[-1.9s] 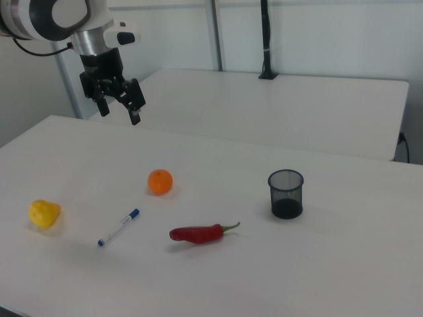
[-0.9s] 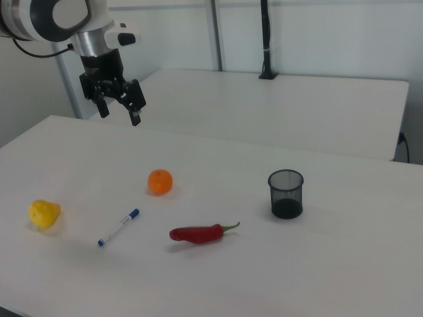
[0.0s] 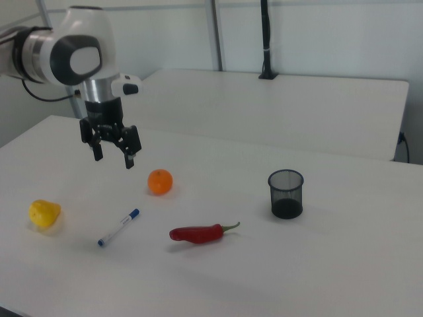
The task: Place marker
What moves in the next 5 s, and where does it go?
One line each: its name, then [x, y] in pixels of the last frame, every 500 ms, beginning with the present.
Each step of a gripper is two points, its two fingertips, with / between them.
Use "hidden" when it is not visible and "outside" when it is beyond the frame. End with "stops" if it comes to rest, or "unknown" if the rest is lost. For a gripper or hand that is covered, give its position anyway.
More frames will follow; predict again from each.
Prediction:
white marker with blue cap: [119, 227] [119, 227] [120, 228] [122, 229] [124, 230] [124, 230] [127, 225] [135, 201] [147, 167] [178, 143] [215, 122]
gripper: [130, 167]/[102, 161] [135, 200]/[111, 194] [141, 223]/[117, 217] [143, 226]/[123, 221] [138, 224]/[130, 222] [137, 223]/[133, 222] [138, 220]/[134, 219] [144, 199]/[140, 198] [158, 158]/[154, 157] [190, 129]/[186, 127] [228, 110]/[224, 108]

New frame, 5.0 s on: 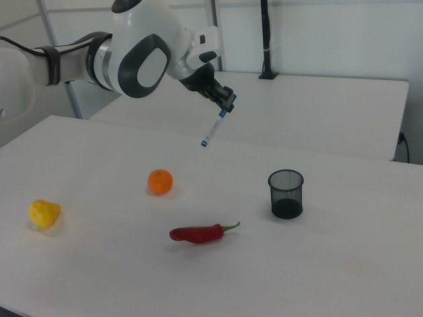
white marker with blue cap: [219, 120] [250, 129] [275, 139] [287, 151] [288, 163] [290, 176] [290, 184] [289, 186] stops
gripper: [231, 108]/[227, 107] [267, 110]/[262, 108] [287, 127]/[282, 125] [297, 138]/[292, 136] [302, 148]/[298, 146] [302, 155]/[298, 153] [305, 157]/[292, 150] [308, 158]/[284, 146] [308, 147]/[283, 135] [281, 137]/[257, 125] [226, 131]/[203, 119]

